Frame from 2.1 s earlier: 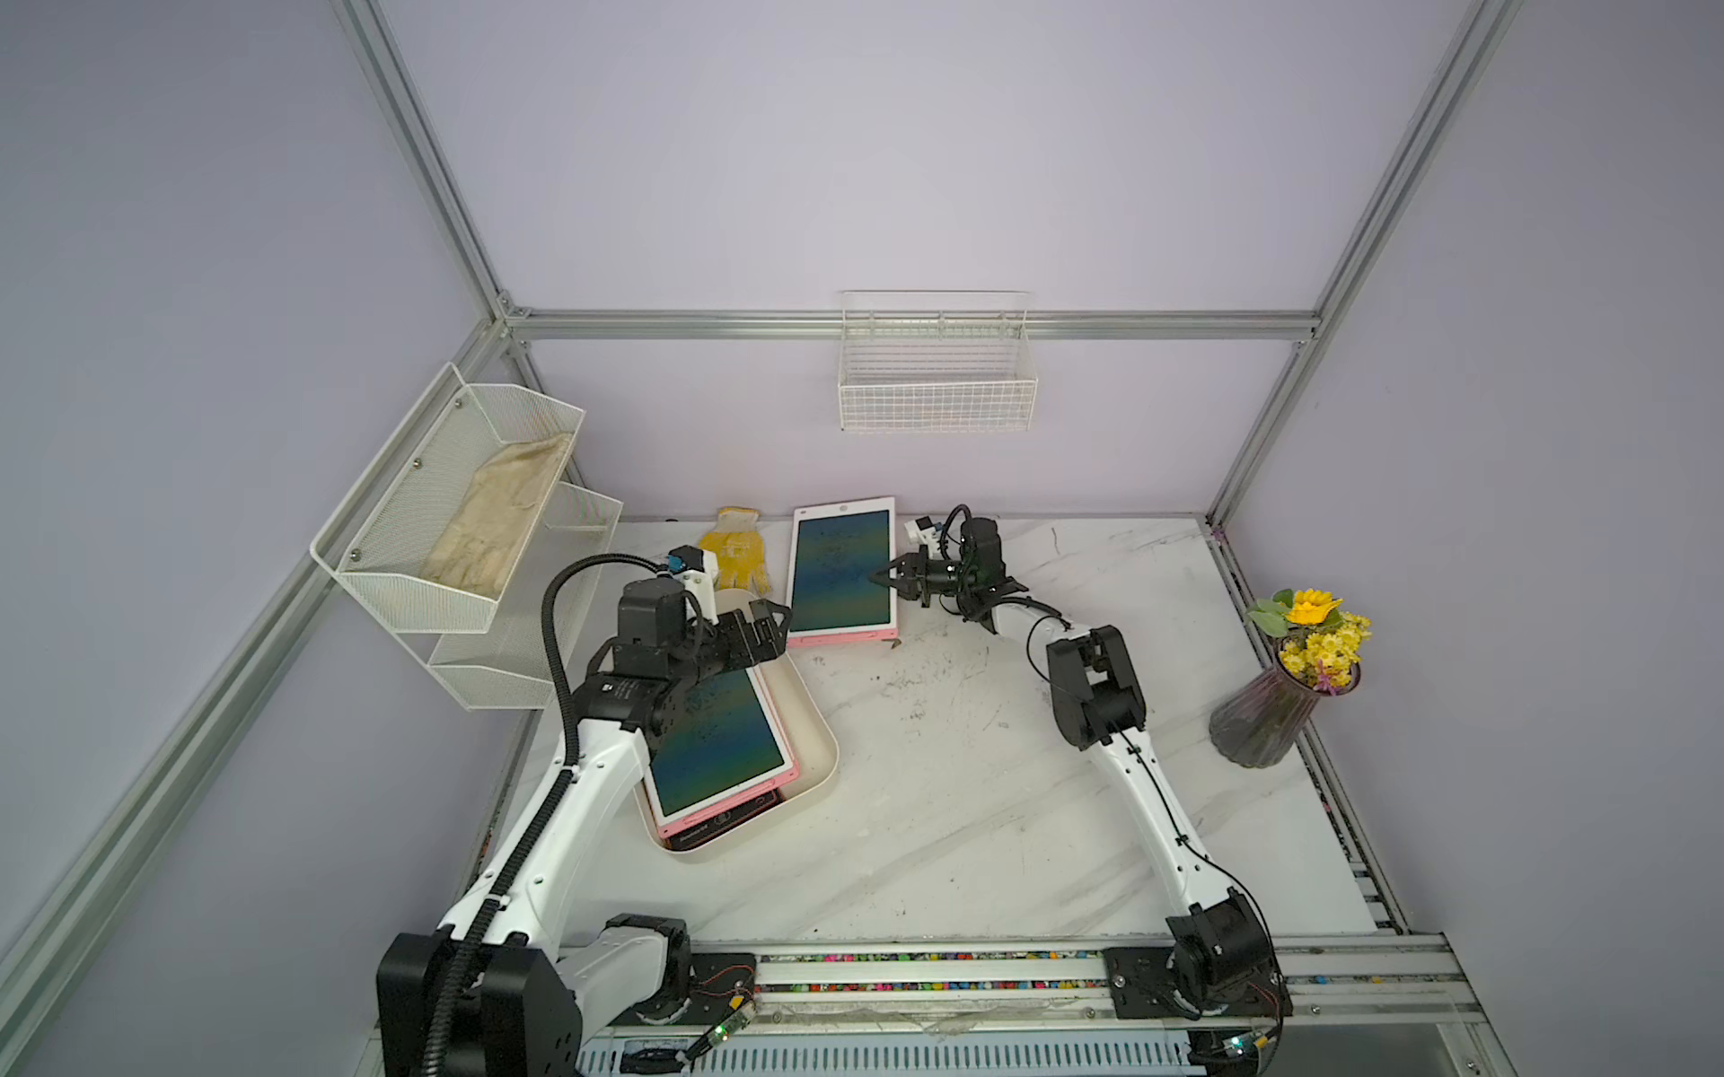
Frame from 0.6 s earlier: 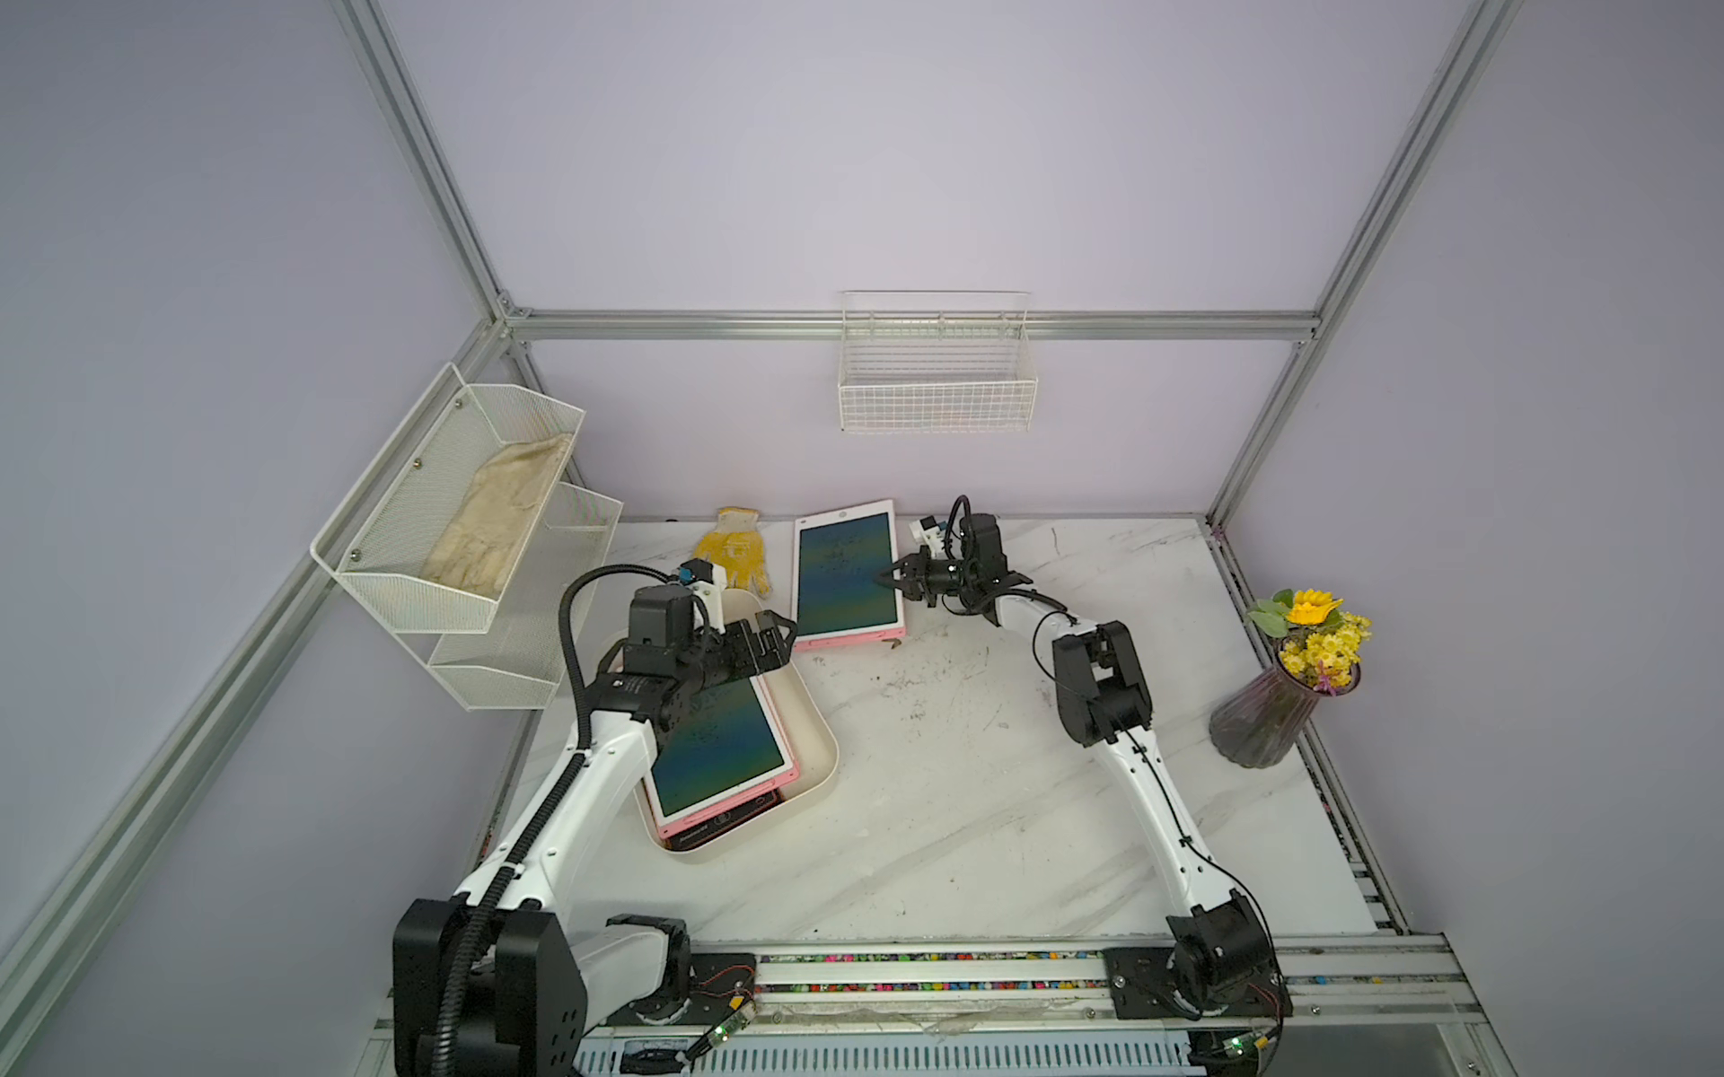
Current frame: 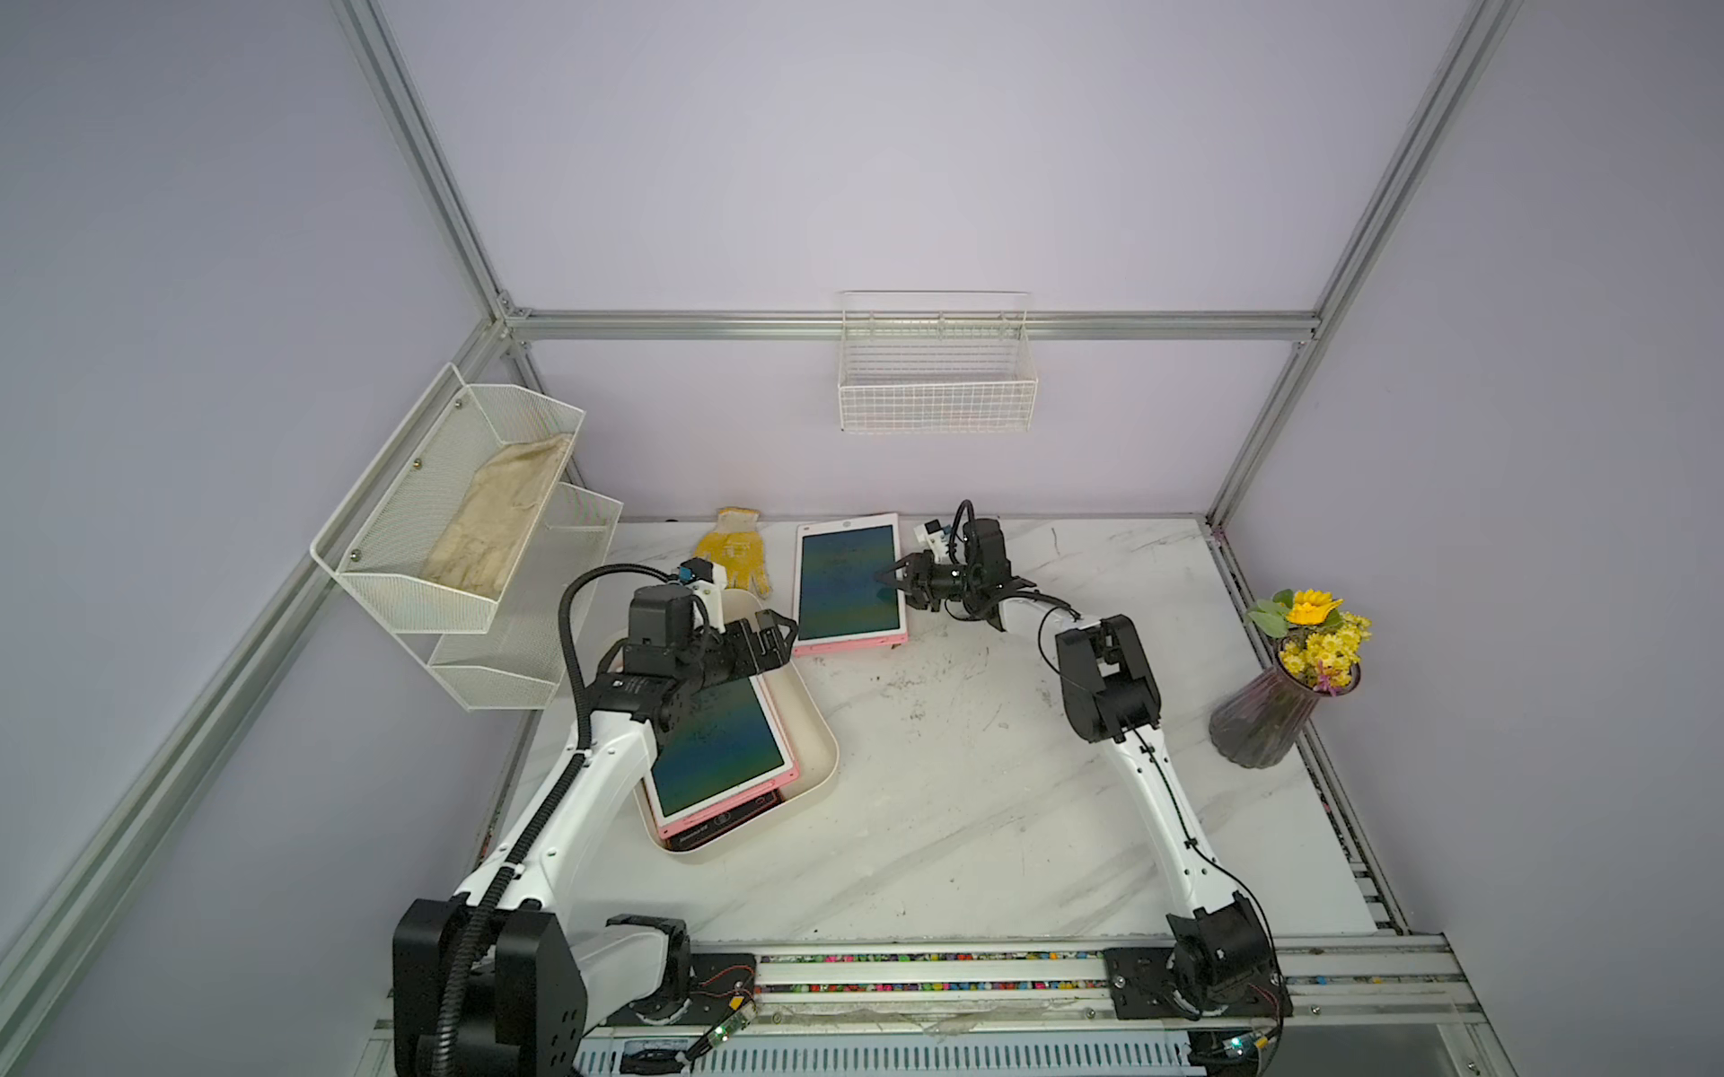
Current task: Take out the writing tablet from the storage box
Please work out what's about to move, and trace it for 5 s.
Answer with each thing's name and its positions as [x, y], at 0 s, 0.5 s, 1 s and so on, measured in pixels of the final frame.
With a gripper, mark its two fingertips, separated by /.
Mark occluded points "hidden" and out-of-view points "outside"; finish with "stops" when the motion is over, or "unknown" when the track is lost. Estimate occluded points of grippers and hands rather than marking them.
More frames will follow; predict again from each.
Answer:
robot's left gripper: [740, 643]/[795, 627] [740, 643]/[793, 626] [743, 651]/[796, 633] [739, 649]/[790, 630] [734, 648]/[785, 629] [731, 648]/[782, 628] [677, 637]/[736, 611] [630, 640]/[691, 607] [621, 637]/[681, 602] [622, 638]/[681, 604] [635, 675]/[692, 638]
robot's right gripper: [875, 576]/[881, 587] [881, 574]/[892, 586] [887, 582]/[900, 594] [889, 576]/[905, 588] [890, 575]/[910, 586] [892, 588]/[911, 598] [895, 605]/[913, 616] [898, 621]/[914, 634] [899, 636]/[914, 649] [889, 648]/[903, 661] [895, 664]/[911, 674]

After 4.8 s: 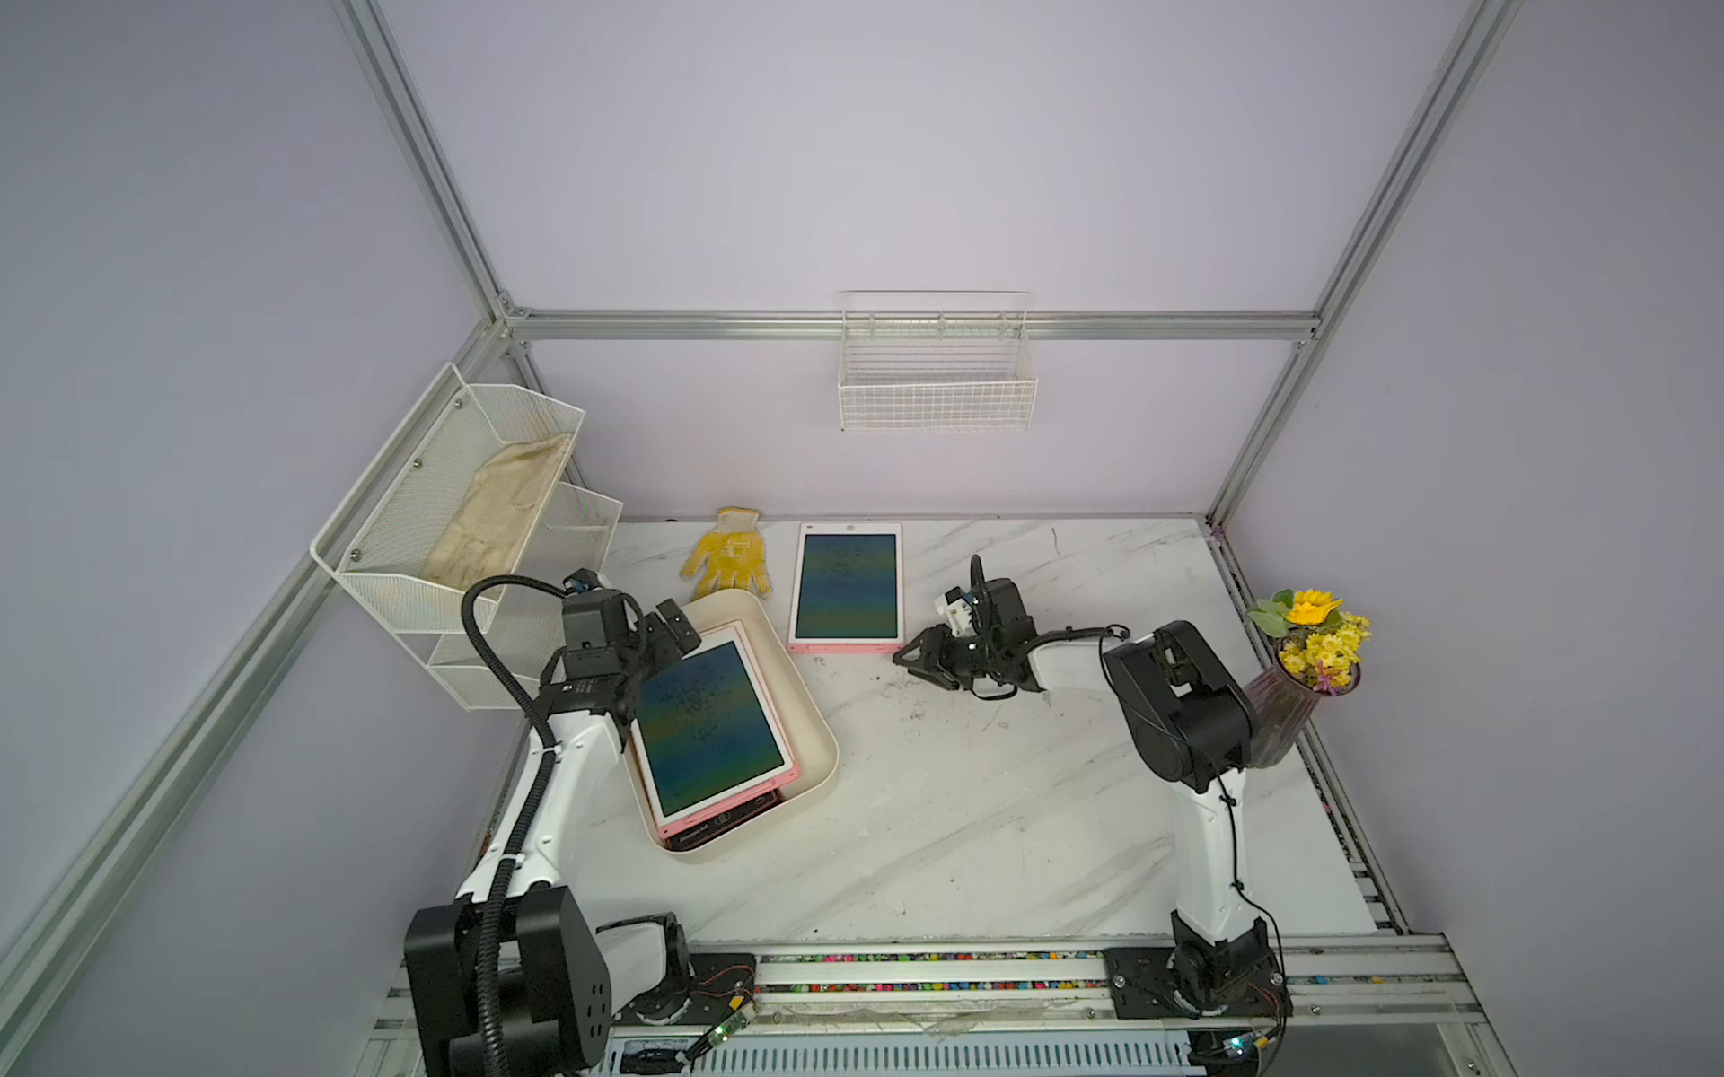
robot's left gripper: [622, 653]/[681, 617] [650, 716]/[705, 677] [641, 765]/[700, 724] [631, 764]/[692, 728] [641, 755]/[701, 720] [648, 736]/[705, 700] [624, 755]/[687, 716] [634, 755]/[694, 716] [640, 759]/[698, 719] [643, 761]/[700, 722] [638, 773]/[697, 735]
robot's right gripper: [895, 660]/[910, 671] [853, 651]/[870, 658] [807, 655]/[824, 658] [789, 667]/[804, 670] [784, 682]/[796, 684] stops

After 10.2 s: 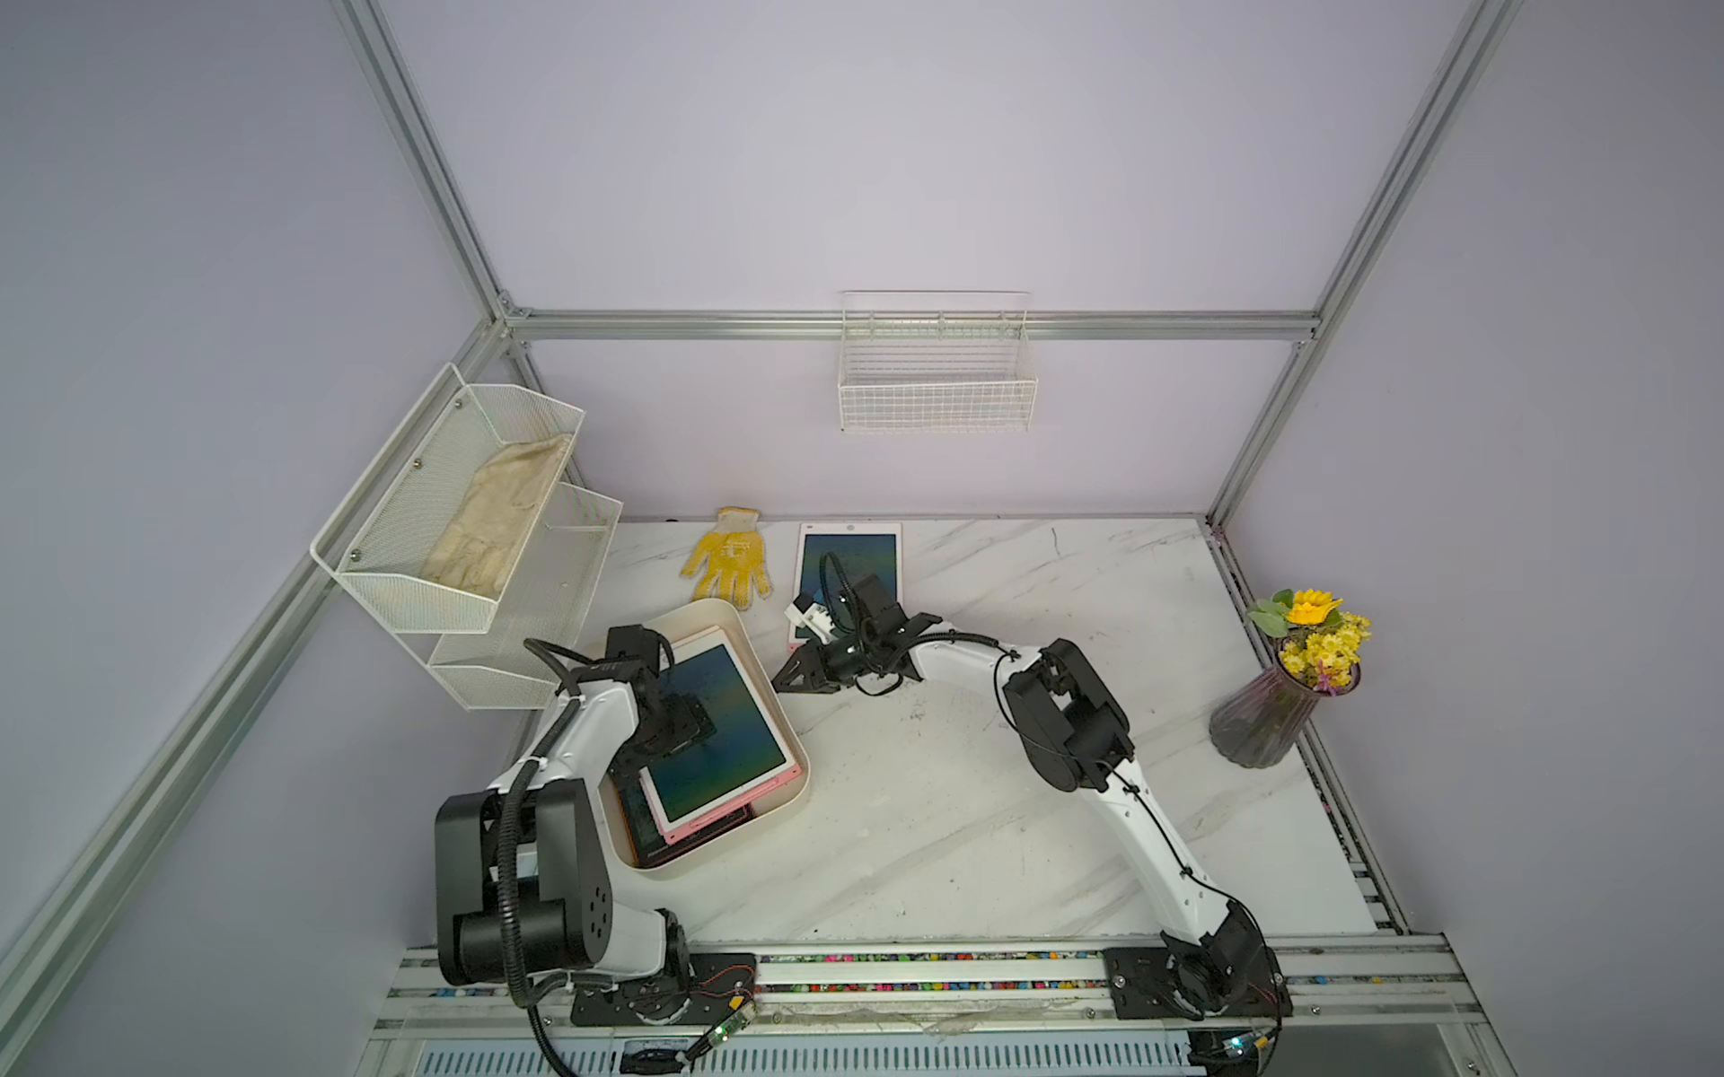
robot's right gripper: [770, 688]/[780, 689] [770, 659]/[786, 658] [747, 654]/[766, 650] [734, 675]/[753, 669] [747, 650]/[767, 643] [751, 667]/[771, 660] [751, 680]/[765, 676] [760, 674]/[763, 673] stops

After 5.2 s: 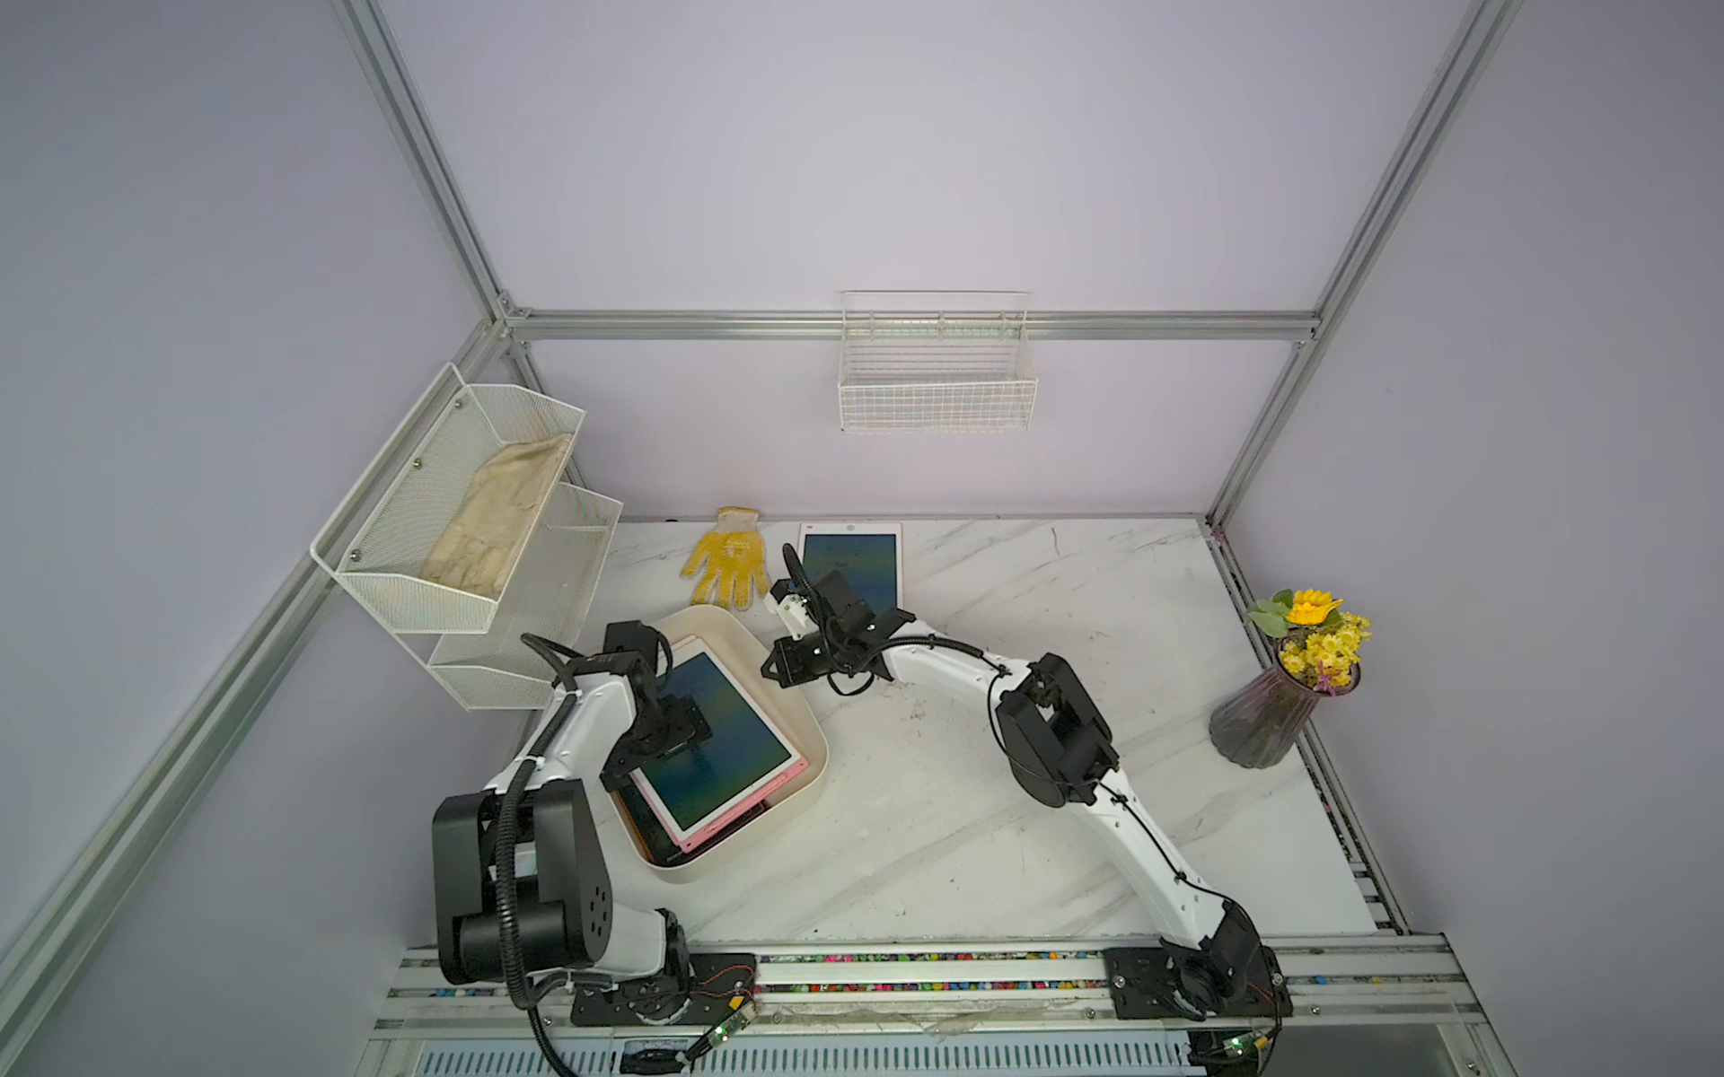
robot's left gripper: [631, 778]/[694, 742] [626, 762]/[688, 725] [630, 763]/[691, 726] [632, 763]/[693, 726] [632, 763]/[692, 726] [633, 760]/[693, 724] [638, 749]/[696, 713] [637, 762]/[696, 726] [648, 753]/[703, 716] [660, 735]/[708, 701] [664, 726]/[702, 699]

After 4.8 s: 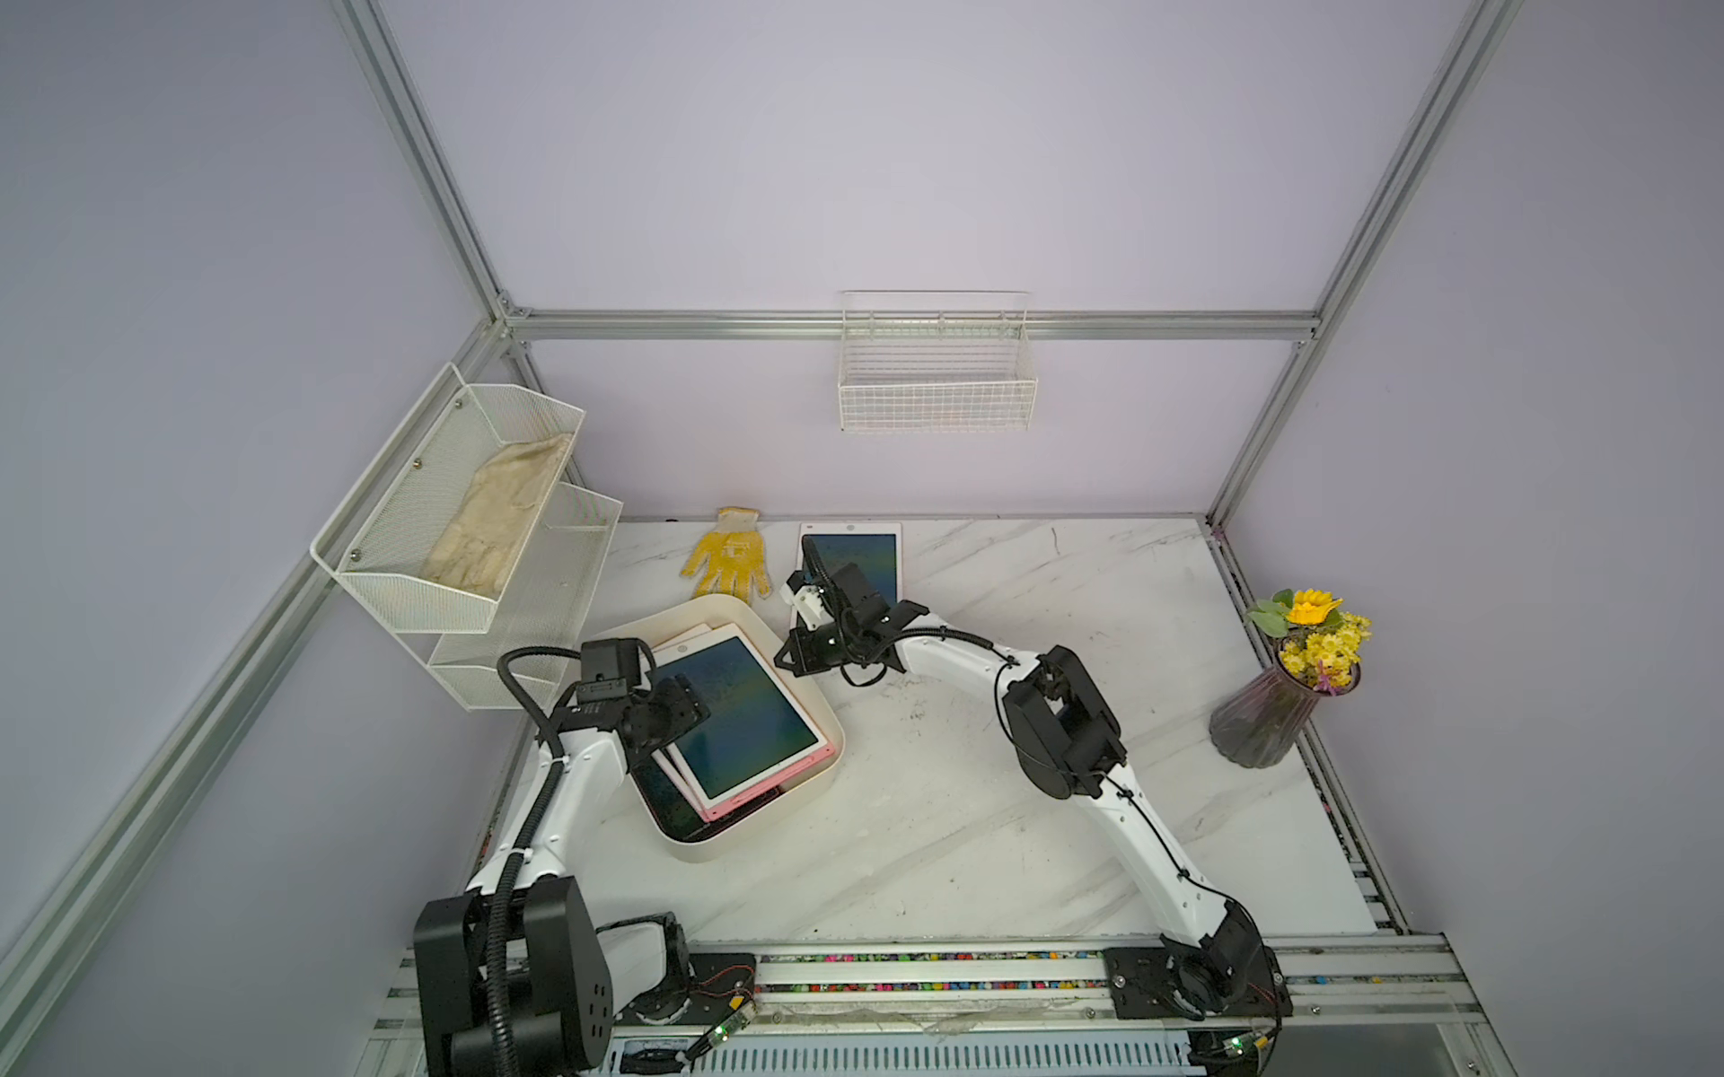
pink writing tablet: [735, 722] [738, 716] [738, 711] [739, 707] [740, 707] [732, 707] [720, 692] [711, 668] [729, 639] [809, 603] [886, 622]
robot's left gripper: [663, 731]/[705, 701] [673, 714]/[706, 691] [694, 700]/[715, 684] [706, 702]/[713, 697] [711, 700]/[712, 699] [704, 697]/[705, 696] [695, 685]/[696, 684] [681, 632]/[683, 631] [707, 618]/[708, 617] [800, 589]/[801, 588] [875, 581]/[876, 581]
robot's right gripper: [773, 665]/[776, 664] [775, 663]/[778, 663] [775, 663]/[777, 663] [784, 666]/[787, 665] [788, 666]/[791, 666] [768, 637]/[781, 633] [781, 602]/[799, 597] [844, 567]/[863, 565] [872, 581]/[888, 580] [931, 578]/[946, 581] [963, 607]/[974, 611]

